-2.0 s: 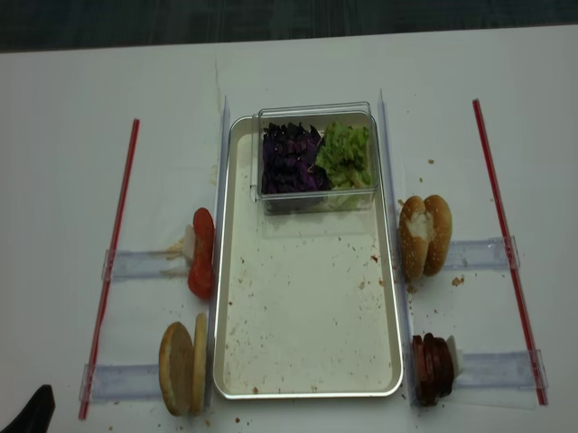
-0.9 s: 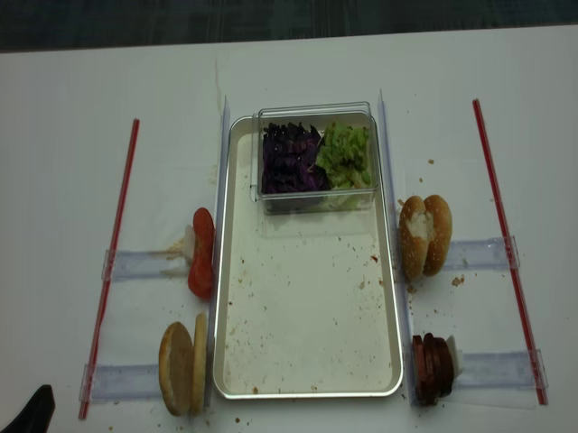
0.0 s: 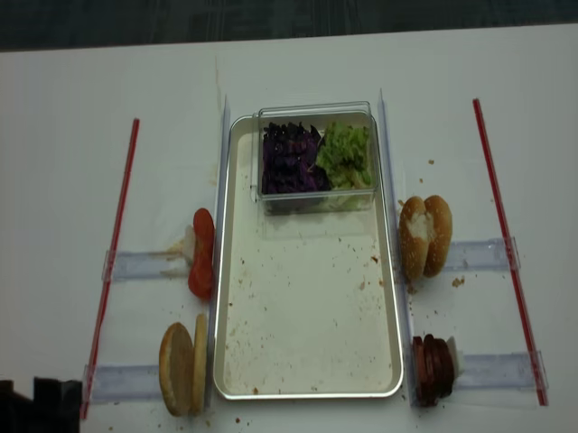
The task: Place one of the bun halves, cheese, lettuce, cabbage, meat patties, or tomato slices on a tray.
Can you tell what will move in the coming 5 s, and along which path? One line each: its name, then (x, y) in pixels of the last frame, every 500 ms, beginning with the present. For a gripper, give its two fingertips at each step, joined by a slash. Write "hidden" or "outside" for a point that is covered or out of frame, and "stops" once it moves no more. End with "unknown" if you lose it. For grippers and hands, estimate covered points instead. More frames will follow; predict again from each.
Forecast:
black robot gripper: (78, 388)/(69, 383) (96, 416)/(72, 411) (93, 410)/(66, 405) (110, 398)/(81, 395) (190, 386)/(159, 382) (236, 371)/(200, 368) (232, 366)/(196, 360) (221, 360)/(191, 355) (206, 356)/(187, 354) (201, 355)/(189, 354) (200, 341)/(191, 339)

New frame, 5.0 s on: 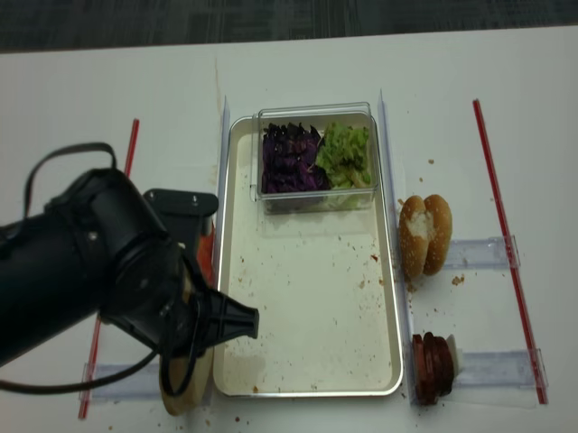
plain bun half: (196, 360) (197, 344) (201, 321) (213, 278) (267, 273) (290, 278) (292, 288) (293, 292) (301, 305) stops
black robot gripper: (200, 341)/(191, 339) (199, 324)/(190, 322) (202, 302)/(193, 300) (214, 262)/(204, 260) (263, 258)/(256, 257) (285, 264)/(279, 264) (289, 275)/(283, 275) (290, 278)/(281, 278) (297, 283)/(265, 276) (298, 282)/(247, 274) (278, 271)/(224, 262)

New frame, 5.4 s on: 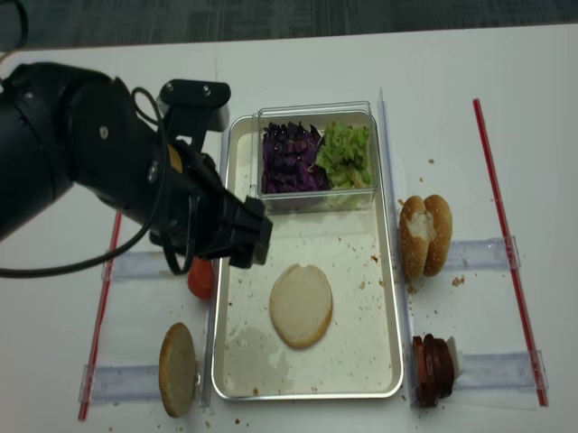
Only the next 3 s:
black robot gripper: (260, 262)/(204, 251) (192, 256)/(135, 246) (123, 250)/(66, 240) (85, 341)/(33, 332) (76, 383)/(50, 378) (64, 381)/(55, 379) (50, 386)/(44, 384)

